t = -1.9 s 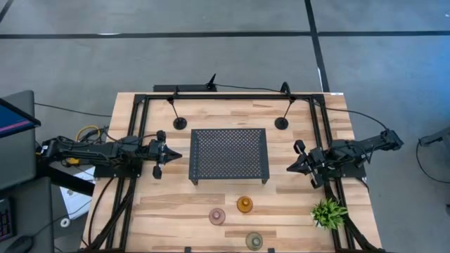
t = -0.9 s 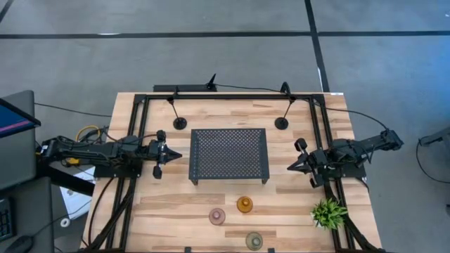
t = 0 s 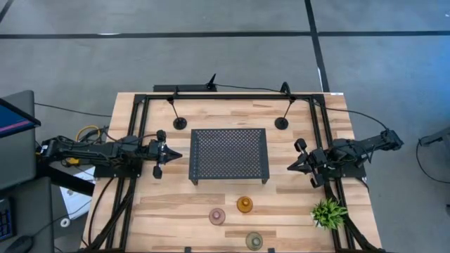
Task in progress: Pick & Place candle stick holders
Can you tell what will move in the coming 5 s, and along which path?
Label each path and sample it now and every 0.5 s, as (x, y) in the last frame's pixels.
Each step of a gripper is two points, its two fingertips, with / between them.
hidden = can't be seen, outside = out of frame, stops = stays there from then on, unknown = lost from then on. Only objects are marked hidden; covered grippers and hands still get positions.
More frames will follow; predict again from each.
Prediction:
robot's left gripper: (182, 155)/(182, 156) (182, 154)/(182, 155) (177, 131)/(177, 131) (169, 122)/(169, 122) (166, 117)/(170, 120) (168, 110)/(174, 115) (170, 105)/(177, 109) (167, 100)/(174, 104) (173, 99)/(180, 103) (175, 101)/(179, 103) (177, 102)/(177, 102)
robot's right gripper: (287, 168)/(287, 168) (287, 168)/(287, 168) (285, 161)/(285, 161) (285, 160)/(285, 160) (285, 160)/(285, 160) (285, 160)/(285, 160) (285, 160)/(285, 160) (284, 155)/(284, 155) stops

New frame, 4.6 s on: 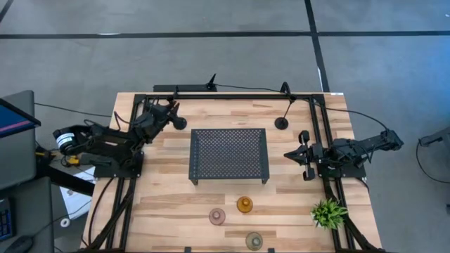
tall black candlestick holder: (176, 114) (177, 110) (180, 109) (192, 115) (202, 121) (206, 124) (210, 126) (214, 129) stops
robot's left gripper: (176, 101)/(178, 102) (178, 102)/(178, 103) (178, 95)/(178, 95) (195, 89)/(195, 89) (208, 117)/(208, 117) (220, 119)/(220, 120) (220, 119)/(220, 120) (220, 119)/(220, 120) (219, 116)/(220, 120) (214, 110)/(218, 119) (201, 116)/(204, 126)

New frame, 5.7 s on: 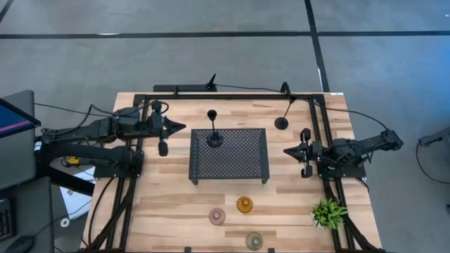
tall black candlestick holder: (285, 114) (285, 114) (285, 114) (285, 114) (285, 114) (285, 114) (285, 114) (285, 114) (285, 114) (285, 113) (286, 104)
robot's left gripper: (183, 125)/(183, 125) (177, 139)/(177, 139) (178, 146)/(178, 146) stops
robot's right gripper: (284, 150)/(284, 150) (284, 150)/(284, 150) (286, 138)/(286, 138) (288, 129)/(288, 129) (283, 127)/(283, 127) (290, 116)/(291, 116) (288, 115)/(295, 110) (286, 110)/(293, 106) (284, 106)/(291, 103) (287, 103)/(289, 102) (284, 96)/(284, 96)

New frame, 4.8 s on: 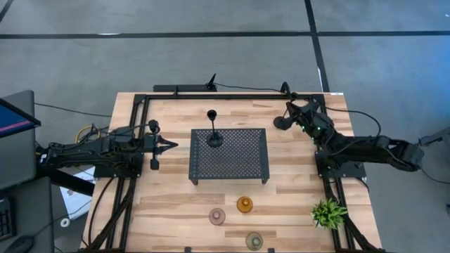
tall black candlestick holder: (285, 112) (287, 93) (266, 111) (252, 126) (247, 130) stops
robot's left gripper: (178, 144)/(178, 144) (178, 144)/(178, 144) (178, 144)/(178, 144) (178, 144)/(178, 145) (178, 144)/(178, 144) (178, 144)/(178, 144) (178, 144)/(178, 145) (178, 144)/(178, 144) (178, 144)/(178, 145) (177, 151)/(177, 151) (183, 163)/(183, 163)
robot's right gripper: (286, 102)/(286, 102) (285, 84)/(285, 84) (264, 104)/(264, 104) (249, 117)/(249, 117) (243, 123)/(243, 123) (241, 123)/(241, 123) (243, 126)/(244, 121) (264, 127)/(266, 116) (284, 143)/(284, 135) (282, 159)/(281, 156) (276, 169)/(276, 168)

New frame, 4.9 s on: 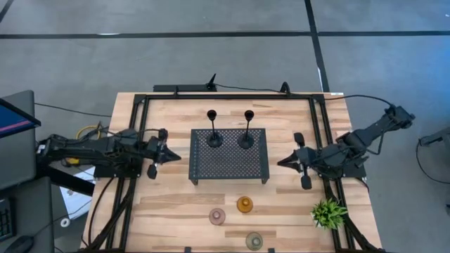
robot's left gripper: (181, 159)/(181, 159) (187, 178)/(187, 178) (189, 194)/(189, 194) (191, 211)/(191, 211) (200, 217)/(200, 217) (202, 216)/(202, 217) (207, 209)/(206, 215) (212, 212)/(208, 224) (216, 205)/(213, 218) (225, 212)/(221, 226) (226, 209)/(223, 223)
robot's right gripper: (277, 165)/(277, 164) (271, 166)/(271, 166) (265, 171)/(265, 171) stops

